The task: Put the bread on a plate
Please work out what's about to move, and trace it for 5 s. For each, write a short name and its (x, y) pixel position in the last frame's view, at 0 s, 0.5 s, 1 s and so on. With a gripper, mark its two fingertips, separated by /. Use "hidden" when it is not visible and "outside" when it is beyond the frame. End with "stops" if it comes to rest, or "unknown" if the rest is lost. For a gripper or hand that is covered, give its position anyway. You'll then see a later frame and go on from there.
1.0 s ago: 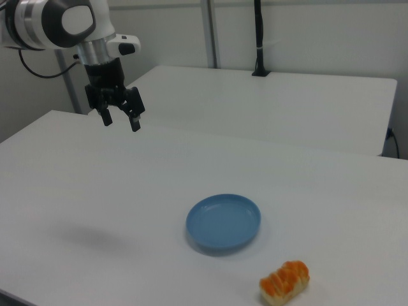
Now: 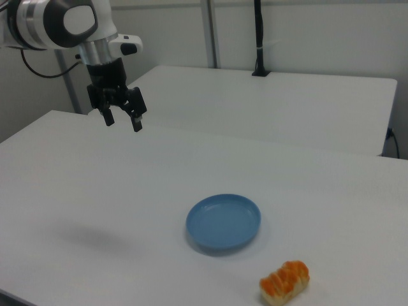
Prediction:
orange-topped bread roll: (284, 283) (284, 283) (284, 283) (284, 283) (284, 283) (284, 283) (284, 283) (284, 283) (284, 274) (270, 246) (242, 201)
gripper: (138, 130)/(112, 125) (138, 131)/(113, 126) (142, 128)/(117, 122) (150, 129)/(125, 123) (211, 160)/(185, 149) (280, 228)/(256, 207) (302, 287)/(276, 263) (306, 299)/(280, 274) (298, 292)/(288, 283) (284, 247)/(275, 239) (249, 206)/(241, 199)

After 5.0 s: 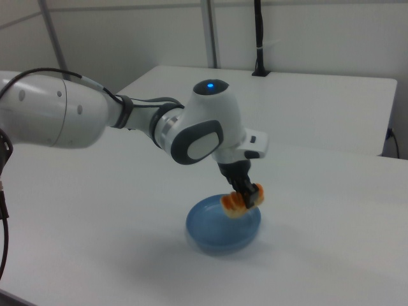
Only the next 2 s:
orange-topped bread roll: (242, 201) (227, 203) (222, 208) (221, 212) (221, 212)
gripper: (250, 207)/(243, 199) (231, 208)/(223, 200) (234, 218)/(217, 202) (228, 212)/(210, 195) (178, 169)/(157, 157)

